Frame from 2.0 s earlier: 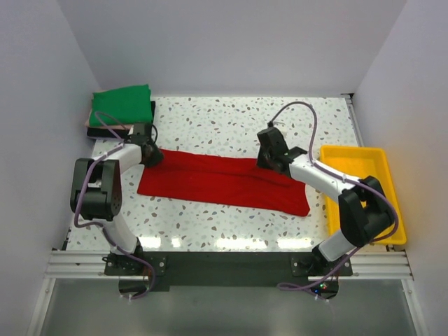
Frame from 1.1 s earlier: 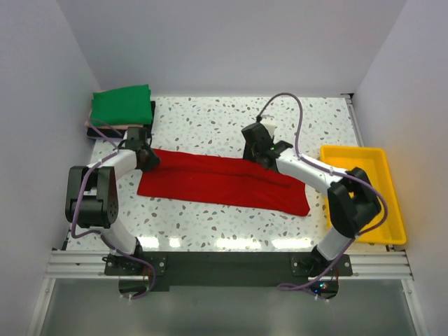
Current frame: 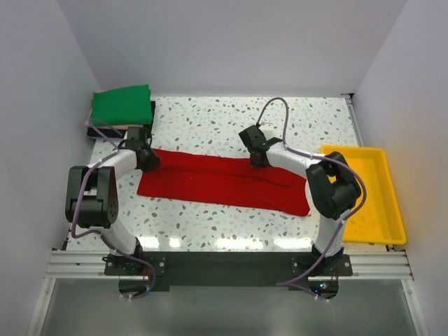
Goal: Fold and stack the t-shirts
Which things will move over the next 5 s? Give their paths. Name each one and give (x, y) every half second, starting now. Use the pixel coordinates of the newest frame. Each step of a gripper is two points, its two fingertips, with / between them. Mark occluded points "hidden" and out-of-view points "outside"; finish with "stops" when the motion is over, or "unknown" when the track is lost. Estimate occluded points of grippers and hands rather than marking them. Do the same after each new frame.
robot's left gripper: (154, 166)/(158, 163) (153, 166)/(157, 163) (152, 167)/(155, 164) (156, 158)/(160, 154) (219, 168)/(227, 168) (249, 176)/(258, 179) (253, 180)/(259, 183) (254, 182)/(254, 182) (251, 177)/(251, 177) (246, 179)/(246, 179) (238, 185)/(242, 186)
robot's right gripper: (261, 162)/(261, 162) (263, 168)/(263, 168) (258, 180)/(258, 180) (259, 175)/(269, 178) (291, 157)/(302, 162) (285, 162)/(295, 166) (285, 163)/(292, 166) (289, 169)/(289, 169) (291, 174)/(291, 174) (283, 188)/(283, 188) (282, 197)/(283, 198)

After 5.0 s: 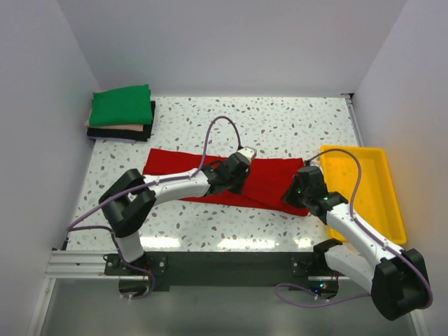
red t-shirt: (227, 182) (227, 182) (228, 181) (230, 185) (233, 186) (235, 184) (236, 181) (242, 172) (244, 167) stops
robot's left gripper: (239, 185)/(242, 186) (206, 179)/(210, 179) (202, 186)/(204, 186) (224, 202)/(228, 201) (240, 185)/(250, 184) (201, 204)/(205, 204) (202, 207)/(203, 207) (220, 210)/(223, 209) (219, 197)/(225, 196) (206, 207)/(215, 207) (201, 217)/(211, 217)
robot's right gripper: (282, 197)/(282, 197) (282, 176)/(291, 180) (281, 174)/(291, 178) (267, 139)/(276, 141) (251, 125)/(269, 126) (264, 131)/(282, 134) (261, 142)/(275, 144) (247, 122)/(265, 123) (250, 118)/(270, 119) (247, 182)/(265, 183) (259, 215)/(275, 218)

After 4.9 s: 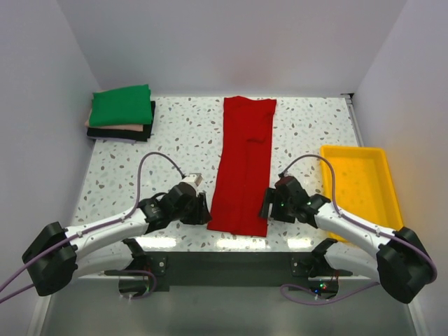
red t-shirt: (244, 167) (244, 167) (244, 167) (244, 167) (244, 167) (244, 167) (244, 171) (245, 175) (245, 176) (246, 176) (247, 167)
robot's left gripper: (201, 217)/(211, 218) (203, 221)/(211, 221) (204, 220)/(211, 220) (204, 220)/(212, 220) (205, 220)/(212, 220) (209, 220)/(215, 221) (212, 225)/(212, 225) (209, 231)/(209, 231) (209, 233)/(213, 233) (215, 236)/(215, 237) (224, 222)/(224, 222)
robot's right gripper: (259, 214)/(275, 217) (260, 215)/(274, 219) (261, 216)/(274, 220) (264, 220)/(277, 224) (263, 223)/(276, 227) (257, 226)/(267, 230) (263, 234)/(263, 234) (269, 242)/(274, 244) (263, 242)/(271, 245) (269, 246)/(269, 246) (269, 230)/(269, 230)

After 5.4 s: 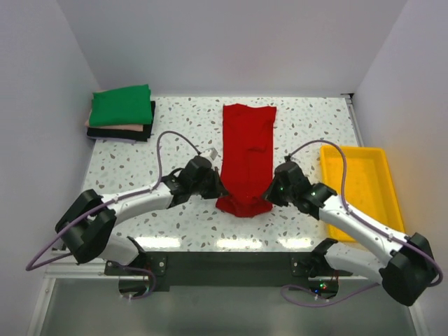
red t-shirt: (247, 160) (247, 152) (247, 150) (247, 149) (247, 149) (247, 149) (248, 149) (246, 152) (236, 170) (227, 189) (228, 193)
robot's left gripper: (228, 193)/(228, 193) (232, 163)/(232, 163) (229, 153)/(229, 153) (218, 149)/(228, 146) (231, 152)/(231, 152) (227, 149)/(227, 149) (224, 149)/(224, 149) (216, 147)/(216, 147) (200, 166)/(200, 166) (193, 181)/(194, 180) (198, 176)/(201, 176)
robot's right gripper: (263, 196)/(263, 196) (265, 163)/(265, 163) (267, 154)/(267, 154) (272, 146)/(280, 152) (254, 150)/(260, 153) (247, 148)/(252, 149) (248, 149)/(258, 151) (246, 153)/(257, 154) (233, 175)/(244, 174) (225, 198)/(239, 198) (257, 160)/(270, 164)

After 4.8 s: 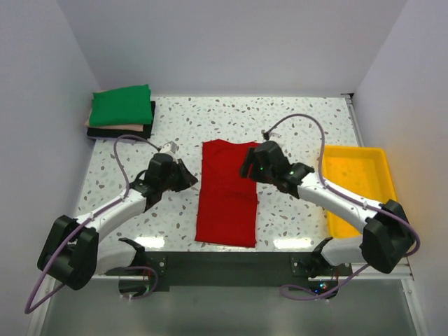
robot's left gripper: (194, 180)/(196, 180) (204, 175)/(207, 174) (203, 174)/(206, 173) (191, 209)/(197, 207) (188, 231)/(196, 229) (189, 237)/(195, 236) (192, 232)/(198, 231) (192, 240)/(199, 239) (196, 240)/(200, 240) (199, 237)/(199, 237) (203, 224)/(203, 224)
robot's right gripper: (240, 171)/(255, 174) (251, 152)/(260, 154) (243, 156)/(251, 157) (257, 205)/(265, 207) (253, 239)/(262, 241) (248, 243)/(256, 246) (248, 243)/(256, 246) (248, 244)/(255, 247) (251, 246)/(253, 247) (255, 243)/(255, 243) (257, 232)/(257, 232)

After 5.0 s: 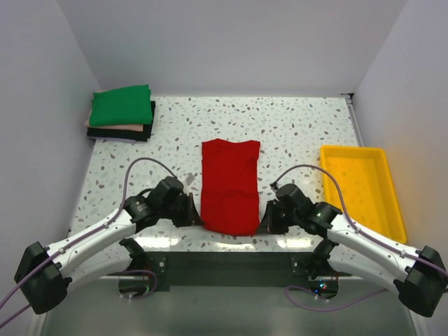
red t-shirt: (230, 187) (231, 184) (232, 187) (232, 177) (231, 163) (229, 149) (227, 141) (228, 141) (230, 141) (230, 147) (236, 179)
robot's left gripper: (203, 223)/(203, 223) (206, 213)/(206, 213) (204, 225)/(204, 225) (211, 187)/(211, 187) (214, 150)/(214, 150) (207, 130)/(207, 130) (199, 123)/(202, 118) (210, 116)/(210, 116) (217, 141)/(217, 141) (213, 149)/(213, 149) (205, 183)/(205, 183)
robot's right gripper: (257, 232)/(257, 232) (259, 224)/(259, 224) (262, 223)/(262, 223) (254, 185)/(254, 185) (246, 150)/(246, 150) (244, 128)/(244, 128) (246, 115)/(251, 120) (238, 116)/(243, 117) (233, 137)/(242, 139) (239, 147)/(248, 150) (242, 186)/(252, 188)

